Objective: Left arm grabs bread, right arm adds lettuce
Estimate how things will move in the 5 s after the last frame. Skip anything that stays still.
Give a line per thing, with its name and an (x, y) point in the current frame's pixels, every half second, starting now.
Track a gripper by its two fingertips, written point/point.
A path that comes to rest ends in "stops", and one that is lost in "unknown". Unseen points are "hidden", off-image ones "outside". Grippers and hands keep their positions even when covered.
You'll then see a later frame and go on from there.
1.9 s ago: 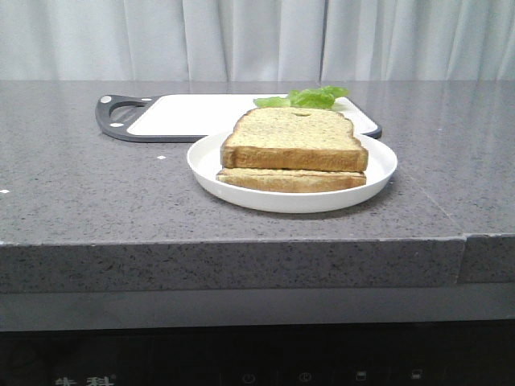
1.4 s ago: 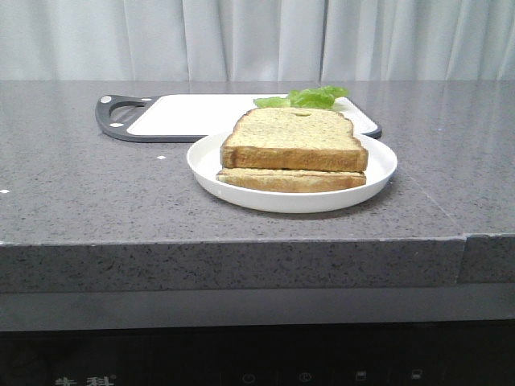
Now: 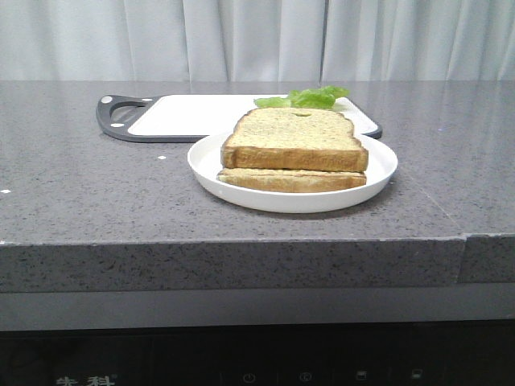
thick bread slice: (295, 139) (295, 139) (295, 139) (295, 139) (295, 139) (295, 138) (292, 128) (252, 43) (184, 3) (140, 3) (96, 2)
left gripper: outside outside outside outside (227, 127)/(288, 121) (235, 138)/(278, 134) (244, 117)/(258, 112) (228, 25)/(241, 19) outside outside outside

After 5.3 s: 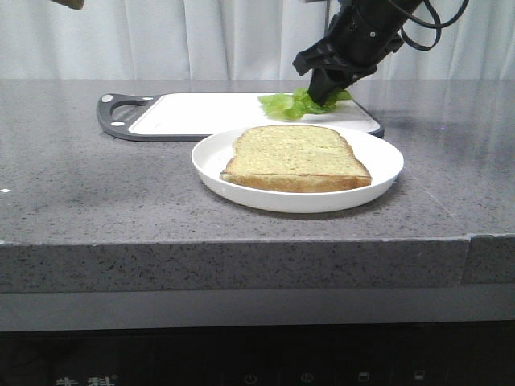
thick bread slice: (70, 2) (72, 2) (72, 2) (72, 2) (72, 2) (72, 2) (108, 2) (204, 3) (287, 44) (316, 103) (304, 108)
green lettuce leaf: (304, 103) (307, 85) (305, 50) (293, 68) (281, 111) (284, 122) (286, 138) stops
left gripper: outside outside outside outside outside outside outside outside outside (261, 95)/(275, 80) (244, 99)/(264, 83)
right gripper: (315, 103)/(324, 105) (321, 83)/(329, 84) (324, 48)/(332, 49) (318, 67)/(328, 69) (306, 111)/(315, 113) (302, 114)/(323, 111) (295, 114)/(335, 104) outside outside outside outside

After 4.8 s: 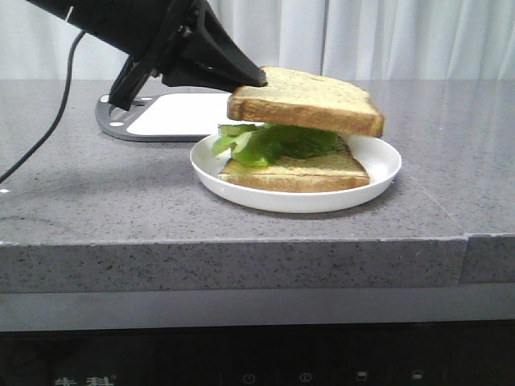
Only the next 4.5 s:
thick bread slice: (306, 102) (302, 113) stops
left gripper: (252, 96)/(266, 81) (236, 102)/(262, 85) outside outside outside outside outside outside outside outside

